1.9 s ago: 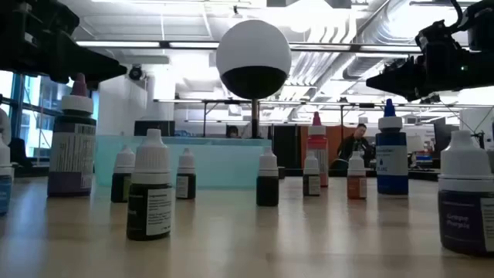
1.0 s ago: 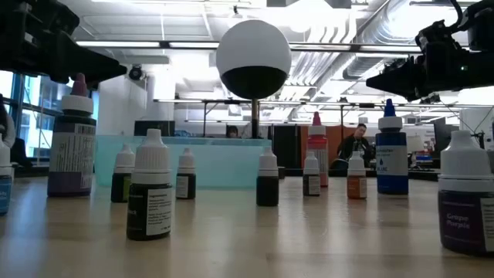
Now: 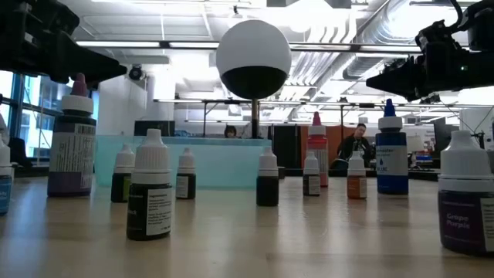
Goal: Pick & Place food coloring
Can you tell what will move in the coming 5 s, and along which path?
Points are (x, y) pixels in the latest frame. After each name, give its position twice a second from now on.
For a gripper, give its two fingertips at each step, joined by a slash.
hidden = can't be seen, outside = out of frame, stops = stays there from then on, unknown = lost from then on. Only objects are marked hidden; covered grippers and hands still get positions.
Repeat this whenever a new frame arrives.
large red dye bottle: (317, 152) (317, 152) (317, 152) (317, 152) (317, 152) (317, 152) (317, 152) (306, 139) (270, 96) (242, 141) (249, 151)
robot's left gripper: (125, 70)/(118, 65) (125, 66)/(118, 61) (124, 62)/(117, 56) (128, 37)/(122, 28) (133, 41)/(131, 33) (130, 23)/(128, 12) (130, 28)/(129, 19) (130, 28)/(130, 19) (130, 28)/(129, 18) (131, 30)/(130, 21) (132, 33)/(130, 24)
robot's right gripper: (366, 83)/(366, 84) (366, 83)/(366, 84) (366, 83)/(366, 84) (366, 64)/(366, 66) (366, 23)/(364, 28) (315, 68)/(311, 74) (301, 118)/(298, 121) (297, 121)/(297, 121) (258, 68)/(259, 69) (228, 118)/(229, 118) (229, 122)/(233, 123)

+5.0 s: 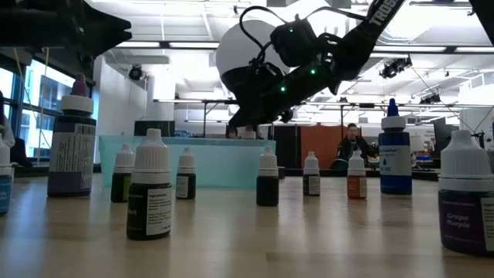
large purple dye bottle: (73, 142) (73, 142) (73, 142) (73, 142) (75, 142) (107, 143) (157, 146) (207, 149) (227, 150) stops
robot's left gripper: (132, 33)/(130, 24) (121, 52)/(110, 41) (100, 63)/(78, 48) (99, 77)/(73, 62) (96, 92)/(78, 84) (102, 65)/(96, 62) (193, 58)/(193, 57) (224, 114)/(225, 113) (231, 126)/(231, 126) (230, 119)/(234, 117) (226, 81)/(229, 77)
robot's right gripper: (229, 122)/(233, 123) (232, 56)/(236, 57) (242, 54)/(245, 56) (240, 53)/(243, 56) (240, 54)/(243, 57) (242, 58)/(245, 61) (241, 56)/(244, 59) (249, 53)/(252, 55) (265, 60)/(265, 63) (310, 65)/(307, 70) (382, 94)/(378, 99)

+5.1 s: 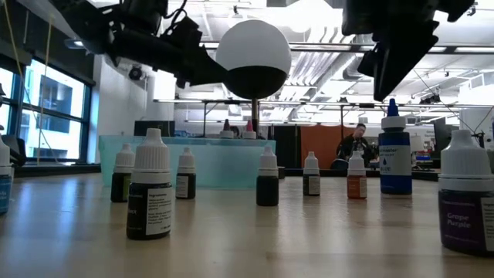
large blue dye bottle: (394, 152) (376, 146) (352, 138) (288, 90) (246, 103) (251, 152) stops
robot's left gripper: (225, 78)/(228, 74) (225, 78)/(229, 74) (219, 63)/(223, 60) (197, 23)/(201, 18) (191, 30)/(194, 26) (189, 42)/(192, 38) (188, 47)/(190, 43) (188, 47)/(190, 43) (186, 54)/(188, 51) (189, 49)/(188, 44) (190, 43)/(190, 38)
robot's right gripper: (382, 96)/(377, 100) (393, 118)/(387, 121) (379, 115)/(378, 117) (297, 53)/(297, 54) (250, 87)/(251, 88) (251, 131)/(252, 131) (250, 124)/(254, 125) (291, 54)/(292, 60) (423, 49)/(414, 59) outside/(489, 78) outside

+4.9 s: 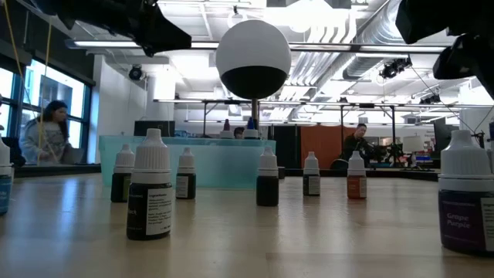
large black dye bottle: hidden (492, 147) (459, 129) (330, 100) (253, 118) (236, 147) (235, 153) stops
robot's left gripper: (190, 45)/(190, 39) (191, 40)/(191, 35) (191, 40)/(191, 35) (191, 40)/(191, 35) (191, 41)/(191, 36) (186, 56)/(185, 51) (184, 60)/(184, 55) (184, 60)/(184, 55) (173, 77)/(171, 73) (170, 102)/(168, 98) (199, 132)/(199, 131)
robot's right gripper: outside outside (448, 68)/(443, 73) (314, 34)/(312, 36) (249, 88)/(248, 89) (229, 123)/(227, 122) (239, 129)/(238, 129) (237, 129)/(233, 127) (242, 104)/(236, 100) (285, 104)/(283, 105) (290, 120)/(289, 120)

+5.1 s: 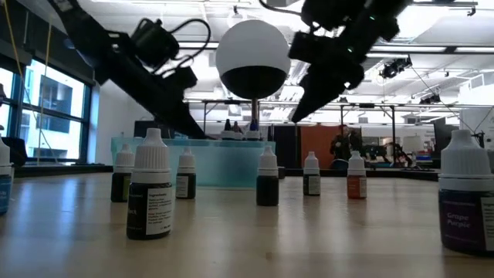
small dark white-capped bottle: (186, 175) (186, 175) (186, 175) (186, 175) (186, 175) (186, 175) (186, 175) (191, 171) (216, 149) (215, 95) (184, 102)
robot's left gripper: (204, 137)/(204, 137) (223, 158)/(223, 158) (215, 137)/(215, 137) (186, 79)/(184, 77) (180, 111)/(167, 102) (193, 148)/(178, 143) (198, 169)/(183, 165) (196, 170)/(183, 168) (213, 154)/(211, 153) (224, 92)/(225, 91) (181, 89)/(182, 89)
robot's right gripper: (292, 122)/(292, 122) (298, 127)/(298, 127) (297, 125)/(297, 125) (284, 100)/(284, 100) (277, 72)/(276, 75) (286, 57)/(285, 60) (287, 57)/(286, 59) (287, 56)/(287, 58) (287, 56)/(287, 58) (291, 65)/(291, 66) (294, 69)/(293, 71)

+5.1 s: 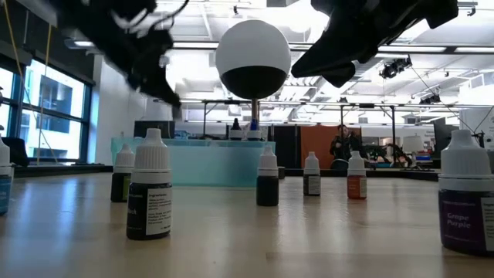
robot's left gripper: (178, 105)/(179, 105) (156, 141)/(158, 141) (164, 146)/(166, 145) (188, 132)/(190, 131) (216, 155)/(218, 155) (218, 162)/(223, 162) (212, 118)/(217, 115) (185, 84)/(186, 77) (187, 94)/(189, 88) stops
robot's right gripper: (293, 69)/(293, 71) (293, 70)/(292, 71) (292, 70)/(291, 72) (292, 70)/(291, 71) (292, 70)/(291, 71) (292, 71)/(292, 73) (283, 56)/(283, 57) (282, 75)/(279, 83) (298, 139)/(295, 143) (304, 165)/(301, 166) (297, 160)/(296, 161)

